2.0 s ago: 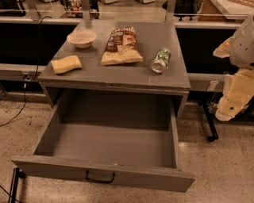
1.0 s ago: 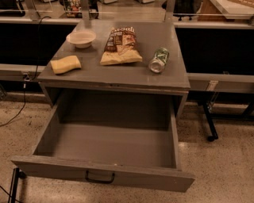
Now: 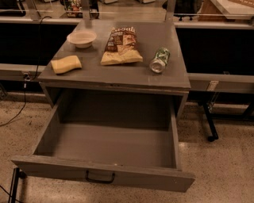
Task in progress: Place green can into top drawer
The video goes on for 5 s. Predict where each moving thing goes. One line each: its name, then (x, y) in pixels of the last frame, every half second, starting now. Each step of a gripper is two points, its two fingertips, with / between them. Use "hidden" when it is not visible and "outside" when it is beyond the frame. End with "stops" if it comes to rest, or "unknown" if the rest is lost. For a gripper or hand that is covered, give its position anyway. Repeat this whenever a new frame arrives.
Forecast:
robot gripper with yellow fingers: outside outside outside outside outside (236, 27)/(248, 87) (215, 15)/(231, 79) (180, 23)/(210, 82) (159, 33)/(194, 88) (147, 43)/(185, 92) (144, 48)/(185, 87)

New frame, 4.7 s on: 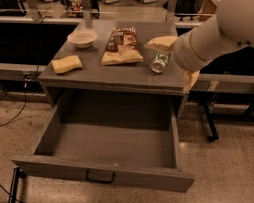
robot gripper with yellow fingers: (145, 46)/(184, 93) (143, 50)/(185, 84) (138, 50)/(181, 76) (134, 50)/(177, 72) (137, 56)/(177, 73) (139, 59)/(176, 74) (137, 58)/(178, 75) (137, 59)/(179, 75) (143, 63)/(173, 74) (144, 64)/(167, 73) (133, 58)/(170, 73)

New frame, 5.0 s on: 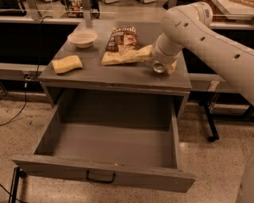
green can: (161, 60) (160, 60) (159, 58) (156, 56) (150, 54) (147, 51) (144, 50) (141, 53) (135, 56) (129, 58) (123, 65)
robot gripper with yellow fingers: (133, 58)/(170, 73) (143, 64)/(166, 73) (146, 64)/(164, 71) (143, 61)/(160, 69) (137, 60)/(156, 68) (133, 58)/(153, 65) (132, 57)/(152, 65) (130, 59)/(149, 67) (126, 63)/(144, 70) (121, 66)/(140, 73) (118, 74)/(135, 79)

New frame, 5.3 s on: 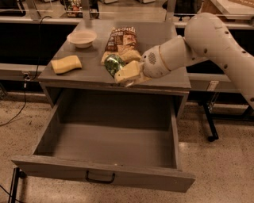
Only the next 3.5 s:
green can: (119, 71) (116, 85) (112, 99) (110, 110) (110, 118) (109, 125) (106, 131) (106, 131)
robot gripper with yellow fingers: (116, 81)/(132, 84) (115, 97)/(129, 97) (114, 113)/(126, 111) (114, 126)/(123, 122) (114, 132)/(122, 127) (114, 139)/(121, 133) (112, 144)/(119, 138) (112, 144)/(120, 138)

